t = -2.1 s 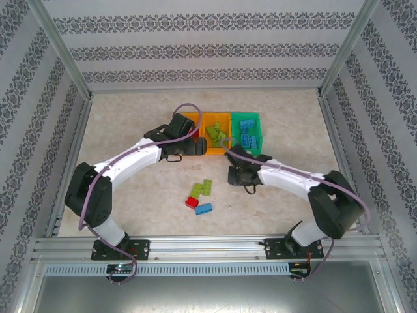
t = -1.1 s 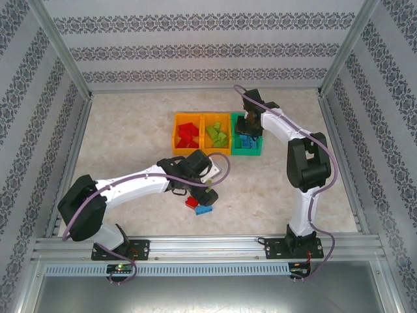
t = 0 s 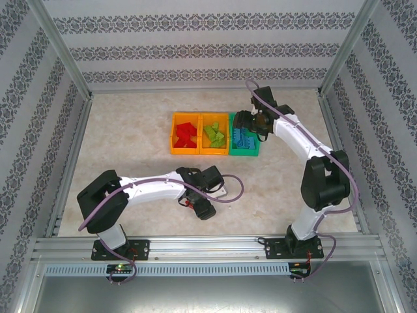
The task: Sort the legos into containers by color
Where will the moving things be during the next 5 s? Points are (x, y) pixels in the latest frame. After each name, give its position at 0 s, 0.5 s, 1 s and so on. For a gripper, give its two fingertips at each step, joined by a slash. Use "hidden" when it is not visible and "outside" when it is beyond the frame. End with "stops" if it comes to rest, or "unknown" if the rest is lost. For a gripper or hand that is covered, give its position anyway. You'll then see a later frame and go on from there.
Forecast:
lime green lego brick: hidden hidden hidden (207, 187) (207, 187) (207, 187) (207, 187) (207, 187) (208, 187) (212, 188) (216, 189)
robot's left gripper: (201, 198)/(208, 213) (201, 201)/(207, 214) (204, 204)/(206, 211) (222, 180)/(225, 185) (241, 138)/(245, 141) (245, 133)/(249, 134) (243, 132)/(251, 132) (235, 127)/(254, 130) (221, 124)/(242, 128) (191, 129)/(213, 130) (180, 136)/(201, 137)
robot's right gripper: (238, 124)/(254, 128) (248, 128)/(264, 134) (255, 130)/(271, 137) (259, 143)/(275, 151) (261, 164)/(276, 172) (262, 171)/(277, 180) (261, 172)/(276, 181) (257, 171)/(273, 179) (245, 176)/(262, 180) (208, 181)/(226, 180) (205, 186)/(221, 185)

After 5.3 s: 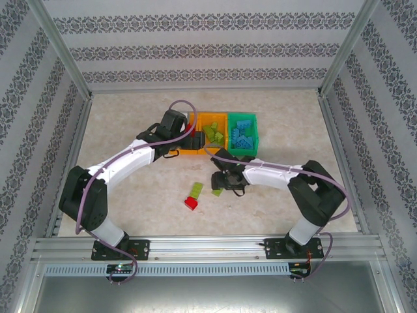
lime green lego brick: (219, 189) (221, 190) (221, 179) (222, 166) (217, 154) (213, 141) (213, 139) hidden (213, 139) stops
lime green lego brick: (196, 190) (196, 190) (196, 190) (196, 190) (195, 191) (194, 191) (194, 190) (203, 163) (213, 144) (218, 142) (218, 145)
robot's left gripper: (179, 138)/(200, 139) (173, 143)/(195, 145) (164, 157)/(186, 161) (175, 168)/(195, 178) (184, 181)/(201, 194) (189, 183)/(202, 191) (195, 186)/(200, 189) (205, 160)/(211, 163) (215, 127)/(221, 128) (211, 123)/(223, 124) (201, 119)/(222, 120)
robot's right gripper: (217, 185)/(232, 185) (217, 187)/(233, 188) (224, 188)/(233, 190) (219, 167)/(226, 168) (210, 133)/(217, 134) (207, 133)/(220, 136) (209, 126)/(225, 130) (226, 136)/(245, 141) (216, 180)/(235, 176) (197, 196)/(214, 185) (183, 208)/(196, 195)

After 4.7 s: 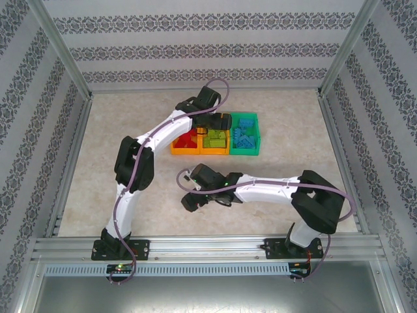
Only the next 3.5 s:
red lego brick: hidden hidden hidden (185, 135) (183, 128) (181, 125) stops
robot's left gripper: (208, 122)/(226, 124) (189, 117)/(211, 118) (152, 134)/(175, 130) (142, 144)/(165, 139) (141, 148)/(163, 143) (124, 149)/(148, 146) (119, 154)/(142, 153) (123, 149)/(145, 149)
robot's right gripper: (187, 202)/(202, 189) (187, 209)/(197, 198) (189, 179)/(195, 175) (183, 130)/(189, 130) (177, 124)/(193, 128) (226, 129)/(249, 124) (269, 147)/(291, 147) (271, 141)/(293, 142)

